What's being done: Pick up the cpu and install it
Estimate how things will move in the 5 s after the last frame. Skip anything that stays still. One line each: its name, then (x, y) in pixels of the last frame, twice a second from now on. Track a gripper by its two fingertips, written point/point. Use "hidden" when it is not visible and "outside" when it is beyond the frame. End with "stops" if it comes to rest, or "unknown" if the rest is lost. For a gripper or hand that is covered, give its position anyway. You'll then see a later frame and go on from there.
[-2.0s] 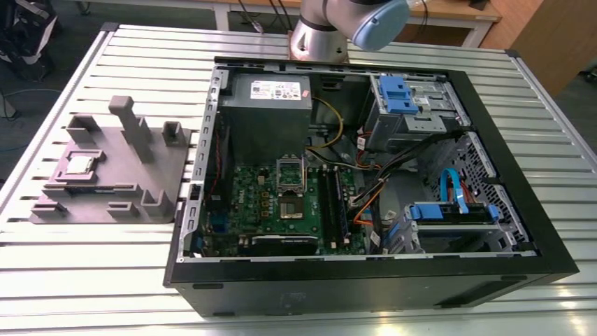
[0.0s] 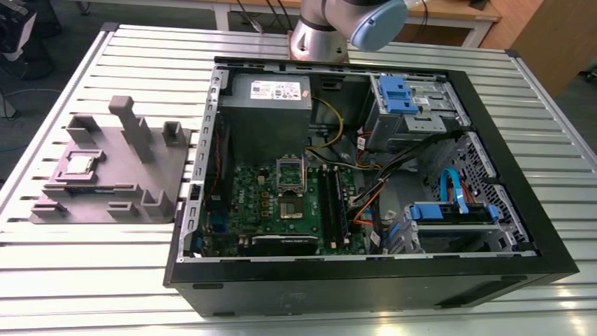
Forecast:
gripper: (26, 81)/(26, 81) (26, 81)/(26, 81) (29, 81)/(24, 81) (38, 82)/(14, 80) (44, 81)/(6, 78) (46, 81)/(3, 79) (47, 82)/(3, 80) (47, 82)/(3, 81) (48, 84)/(5, 82) (50, 86)/(7, 84) (51, 89)/(8, 87)

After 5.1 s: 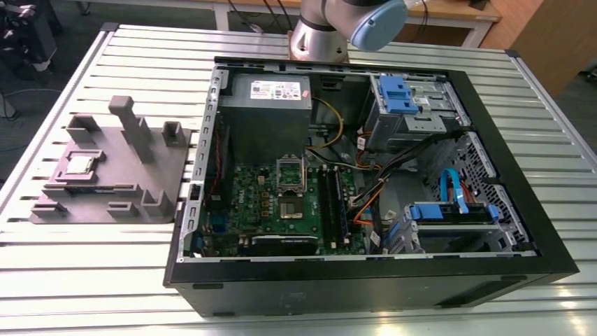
gripper: (51, 89)/(9, 88) (53, 93)/(10, 91) (54, 96)/(12, 94) (56, 99)/(14, 97) (56, 100)/(14, 98) (57, 101)/(15, 98) (57, 101)/(15, 99) (57, 103)/(16, 101) (59, 106)/(17, 104) stops

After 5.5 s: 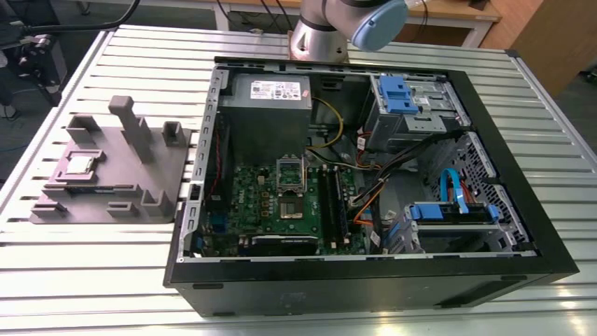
gripper: (61, 109)/(19, 109) (61, 109)/(19, 109) (63, 111)/(21, 111) (63, 112)/(22, 112) (64, 113)/(23, 113) (66, 115)/(24, 115) (68, 118)/(27, 118) (69, 120)/(29, 121) (72, 125)/(33, 125) (74, 128)/(35, 129) (76, 133)/(37, 133)

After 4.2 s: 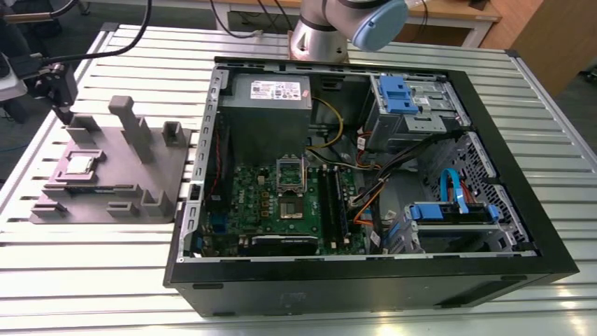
gripper: (73, 126)/(33, 127) (75, 130)/(36, 130) (76, 134)/(38, 135) (77, 135)/(38, 136) (77, 136)/(39, 136) stops

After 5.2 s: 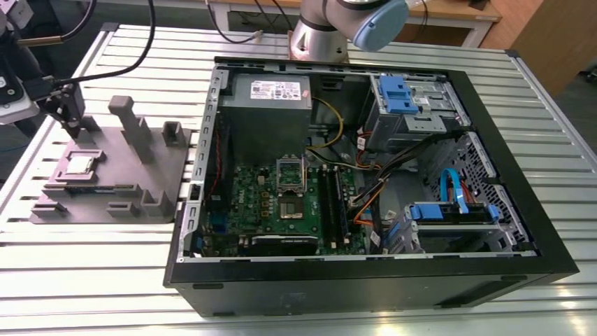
gripper: (80, 140)/(43, 140) (83, 142)/(45, 143) (85, 146)/(48, 146) (86, 146)/(49, 147) (86, 147)/(49, 147) (87, 148)/(50, 148) (87, 149)/(51, 149) (89, 150)/(52, 151) (90, 153)/(54, 154) (91, 156)/(56, 157) (93, 158)/(58, 159)

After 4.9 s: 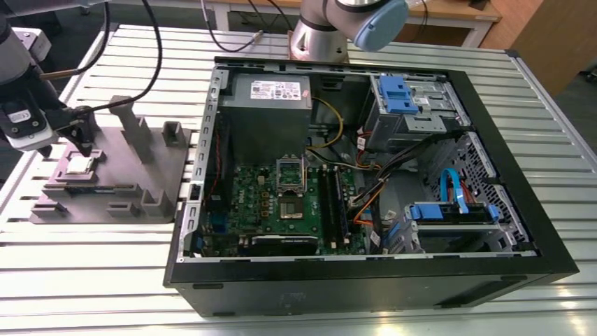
gripper: (93, 158)/(58, 159) (94, 160)/(59, 161) (95, 162)/(61, 163) (97, 163)/(62, 164) (98, 165)/(63, 165) (98, 166)/(64, 166) (99, 166)/(64, 166) (99, 166)/(65, 167) (100, 168)/(67, 168) stops

